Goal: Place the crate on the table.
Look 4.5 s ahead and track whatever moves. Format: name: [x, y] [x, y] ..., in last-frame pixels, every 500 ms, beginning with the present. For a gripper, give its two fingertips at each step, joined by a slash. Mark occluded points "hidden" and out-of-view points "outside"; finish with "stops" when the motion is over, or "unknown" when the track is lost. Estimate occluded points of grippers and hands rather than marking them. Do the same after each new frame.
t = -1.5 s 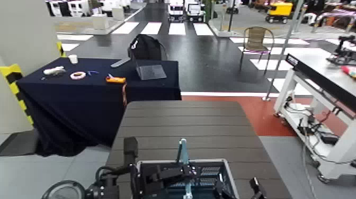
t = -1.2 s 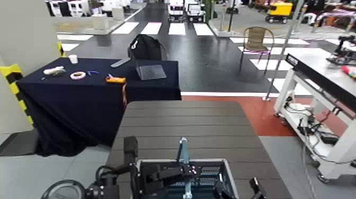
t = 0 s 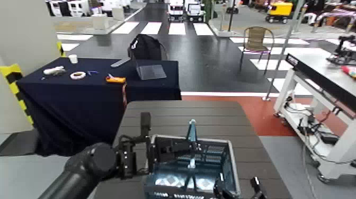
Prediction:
blue plastic crate with handle: [190, 169] [194, 163] [191, 160] [191, 163] stops
robot's left gripper: [203, 146]/[203, 146] [204, 138]/[205, 137] [202, 134]/[202, 134] [200, 137]/[201, 136] [194, 140]/[200, 134] [180, 138]/[191, 132] [151, 127]/[169, 124] [119, 132]/[145, 131] [98, 154]/[132, 152] [90, 172]/[127, 170]

